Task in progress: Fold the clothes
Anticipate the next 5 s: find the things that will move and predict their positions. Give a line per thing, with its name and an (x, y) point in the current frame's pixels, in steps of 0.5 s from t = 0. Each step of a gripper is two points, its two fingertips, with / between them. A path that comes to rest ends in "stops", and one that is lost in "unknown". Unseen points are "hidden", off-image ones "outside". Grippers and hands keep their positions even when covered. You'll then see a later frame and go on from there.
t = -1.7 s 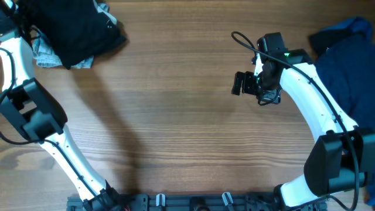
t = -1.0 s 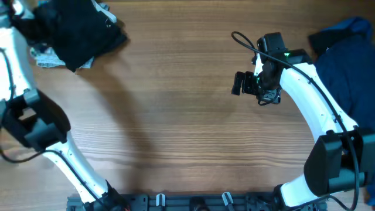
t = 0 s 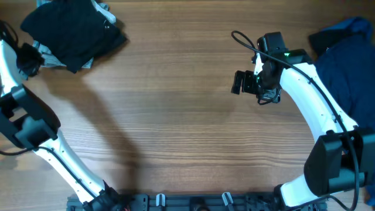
robot's left gripper: (42, 68)/(45, 64) outside (56, 27)/(56, 27) (60, 11)/(60, 11) (86, 31)/(86, 31) (51, 10)/(52, 9) (47, 31)/(47, 31) (49, 12)/(52, 9) (60, 21)/(63, 18) (62, 25)/(62, 25) (78, 47)/(78, 47)

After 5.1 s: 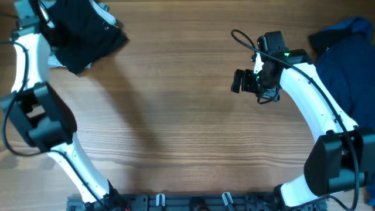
robot's left gripper: (69, 37)/(69, 36) (59, 54)/(60, 52) (34, 51)/(42, 42) (41, 29)/(62, 7) (55, 25)/(76, 5) stops
robot's right gripper: (233, 89)/(260, 95) (233, 89)/(260, 95) (233, 85)/(260, 92) (263, 83)/(296, 92) (303, 120)/(336, 133) (308, 120)/(335, 141) (304, 115)/(335, 128) (268, 106)/(302, 100) (268, 106)/(301, 101) (263, 110)/(295, 105) (263, 110)/(295, 105)

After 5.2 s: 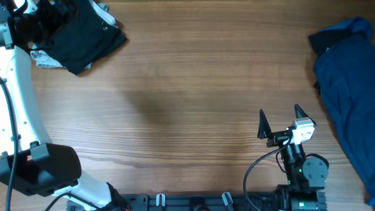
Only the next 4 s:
robot's left gripper: (56, 25)/(76, 5) (56, 44)/(78, 22) (81, 60)/(112, 49) (94, 105)/(122, 100) (92, 110)/(120, 106) (93, 109)/(121, 106) (96, 113)/(123, 109) stops

